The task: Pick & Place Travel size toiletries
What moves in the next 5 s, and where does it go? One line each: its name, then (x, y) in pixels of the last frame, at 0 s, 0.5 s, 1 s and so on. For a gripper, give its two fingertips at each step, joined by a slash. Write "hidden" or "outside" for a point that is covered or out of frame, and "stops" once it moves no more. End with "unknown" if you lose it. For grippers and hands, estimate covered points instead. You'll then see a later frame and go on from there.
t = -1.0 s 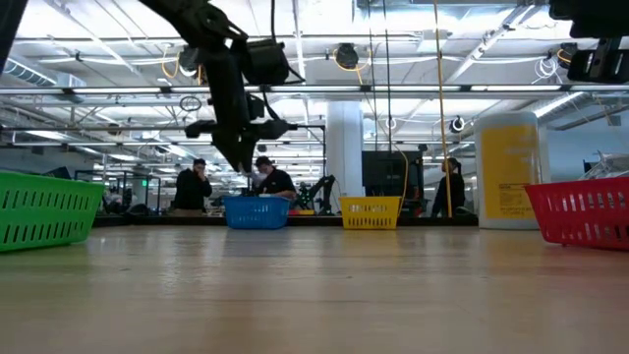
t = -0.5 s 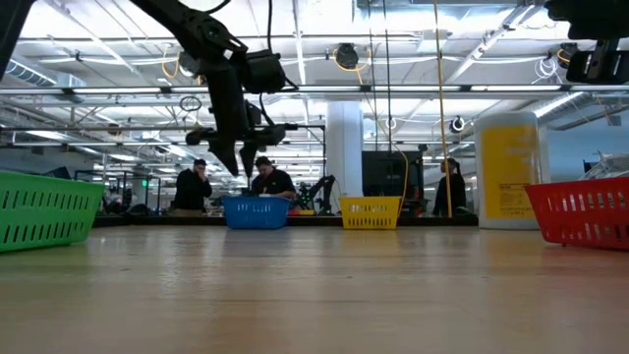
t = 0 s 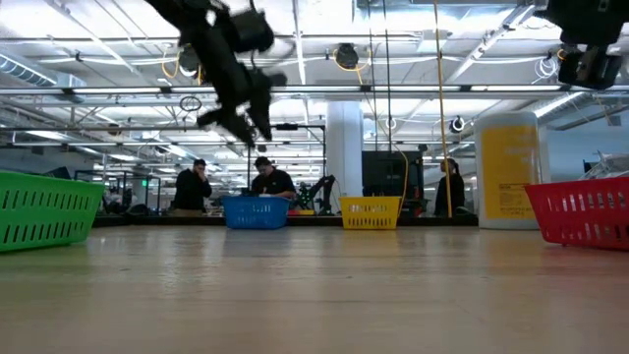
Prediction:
robot's left gripper: (256, 154)/(270, 147) (240, 13)/(240, 12) outside (136, 14)/(135, 13) (127, 55)/(127, 54) (133, 68)/(133, 68) (134, 72)/(134, 71) (121, 119)/(120, 119) (123, 115)/(122, 114) stops
robot's right gripper: outside/(537, 19) outside outside outside outside outside outside (539, 46)/(525, 61) (516, 87)/(506, 97) (502, 96)/(495, 106) (502, 97)/(495, 106)

